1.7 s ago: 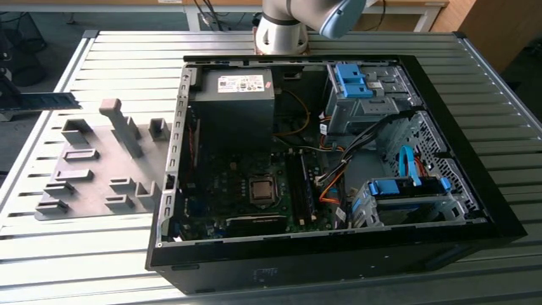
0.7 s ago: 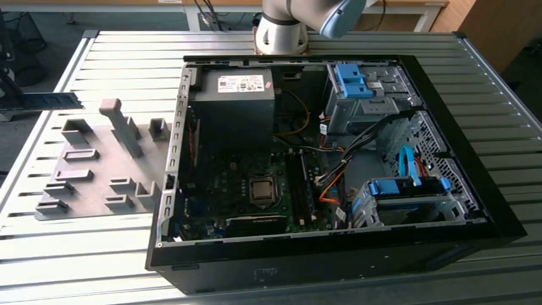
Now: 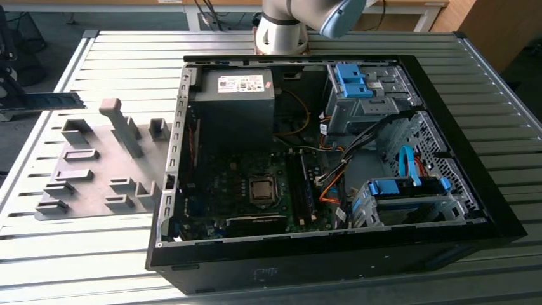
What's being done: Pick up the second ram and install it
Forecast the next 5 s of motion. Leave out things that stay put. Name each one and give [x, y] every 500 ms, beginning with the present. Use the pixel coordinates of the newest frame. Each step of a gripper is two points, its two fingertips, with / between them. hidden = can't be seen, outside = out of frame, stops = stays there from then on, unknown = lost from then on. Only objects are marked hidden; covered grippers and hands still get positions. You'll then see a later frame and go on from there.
blue RAM stick: [22, 103] [24, 103] [25, 102] [27, 102] [28, 102] [31, 102] [34, 102] [37, 102] [40, 102] [43, 102] [46, 102]
gripper: [22, 113]/[21, 116] [23, 113]/[22, 116] [25, 113]/[23, 116] [27, 113]/[25, 116] [29, 113]/[27, 115] [31, 113]/[30, 115] [33, 113]/[32, 115] [37, 112]/[36, 115] [40, 112]/[39, 115] [43, 112]/[42, 115] [46, 112]/[45, 115]

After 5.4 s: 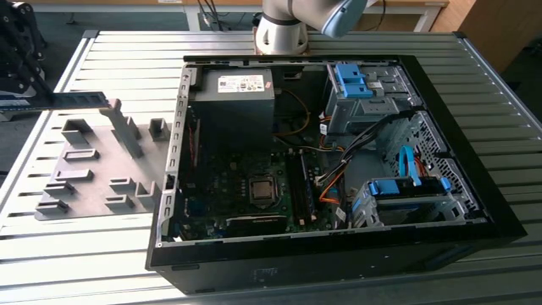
blue RAM stick: [48, 102] [51, 101] [54, 101] [56, 101] [59, 101] [62, 101] [65, 101] [69, 101] [72, 101] [77, 101] [82, 101]
gripper: [48, 112]/[47, 115] [51, 112]/[49, 115] [53, 112]/[52, 114] [56, 112]/[55, 114] [59, 112]/[58, 114] [62, 111]/[61, 114] [65, 111]/[64, 114] [68, 111]/[67, 114] [71, 111]/[70, 114] [76, 111]/[75, 113] [81, 111]/[80, 113]

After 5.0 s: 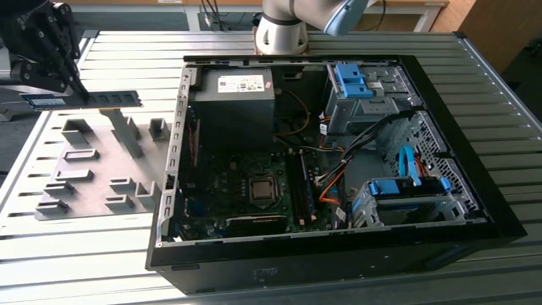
blue RAM stick: [82, 101] [87, 100] [93, 100] [98, 100] [104, 100] [109, 99] [114, 99] [119, 99] [124, 99] [130, 99] [135, 99]
gripper: [81, 111]/[80, 113] [87, 110]/[86, 113] [92, 110]/[91, 113] [96, 110]/[96, 113] [102, 110]/[101, 112] [107, 110]/[106, 112] [112, 109]/[111, 112] [117, 109]/[116, 112] [122, 109]/[121, 111] [127, 109]/[126, 111] [132, 109]/[131, 111]

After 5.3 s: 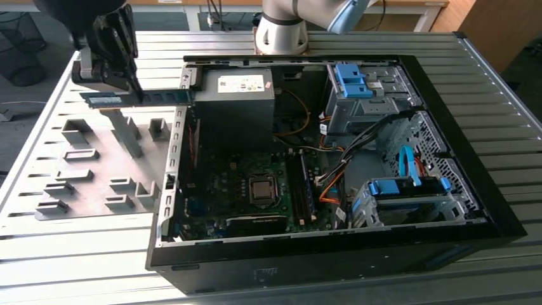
blue RAM stick: [138, 98] [143, 98] [149, 98] [154, 98] [160, 98] [166, 97] [172, 97] [178, 97] [185, 97] [191, 97] [197, 97]
gripper: [135, 108]/[135, 111] [140, 108]/[139, 111] [145, 108]/[144, 111] [150, 108]/[150, 110] [156, 108]/[156, 110] [162, 107]/[162, 110] [169, 107]/[168, 109] [175, 107]/[174, 109] [181, 107]/[181, 109] [187, 106]/[187, 109] [193, 106]/[193, 108]

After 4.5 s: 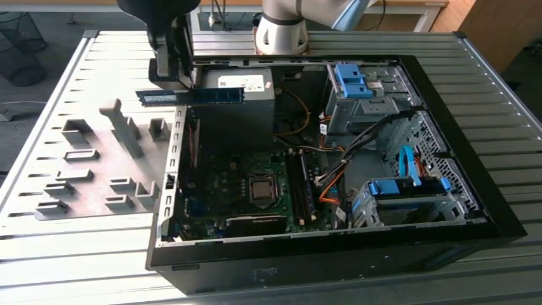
blue RAM stick: [191, 97] [197, 97] [200, 97] [202, 97] [211, 96] [220, 96] [229, 96] [239, 96] [248, 96] [256, 95] [262, 95]
gripper: [187, 106]/[187, 109] [193, 106]/[193, 108] [198, 106]/[197, 108] [198, 106]/[198, 108] [202, 106]/[202, 108] [212, 105]/[212, 108] [225, 105]/[225, 107] [235, 104]/[235, 107] [244, 104]/[244, 106] [251, 104]/[251, 106] [257, 103]/[257, 106]

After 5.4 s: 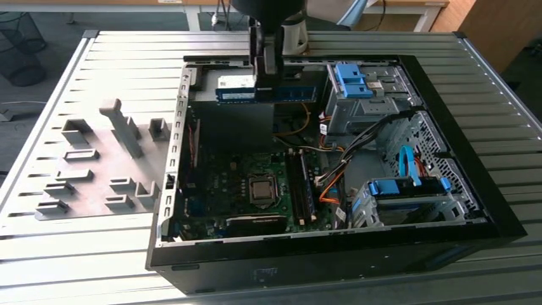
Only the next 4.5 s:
blue RAM stick: [266, 95] [271, 95] [276, 95] [281, 95] [285, 95] [287, 95] stops
gripper: [261, 103]/[261, 105] [266, 103]/[266, 105] [267, 103]/[267, 105] [271, 103]/[272, 105] [280, 102]/[281, 105] [283, 102]/[283, 105] stops

